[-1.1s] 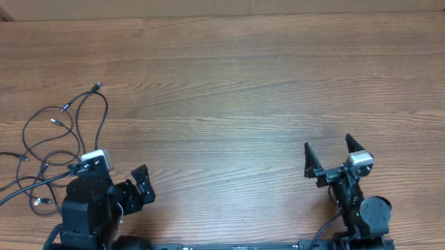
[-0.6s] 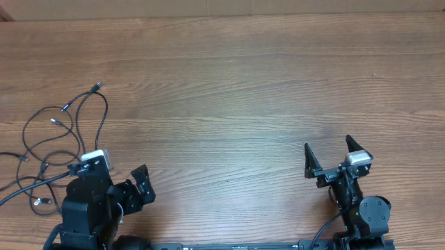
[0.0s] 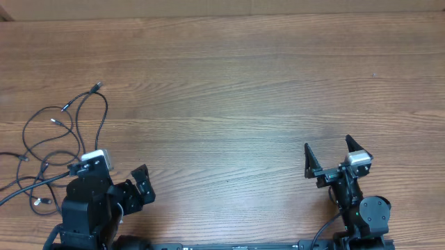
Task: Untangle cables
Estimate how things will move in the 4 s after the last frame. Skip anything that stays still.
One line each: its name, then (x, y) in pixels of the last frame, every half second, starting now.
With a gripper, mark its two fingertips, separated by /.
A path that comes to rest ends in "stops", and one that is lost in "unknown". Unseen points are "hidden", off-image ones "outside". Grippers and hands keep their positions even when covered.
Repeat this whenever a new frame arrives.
robot's left gripper: (105, 180)/(145, 168) (103, 183)/(142, 170) (116, 161)/(151, 154) (128, 138)/(166, 145) (134, 144)/(170, 150) stops

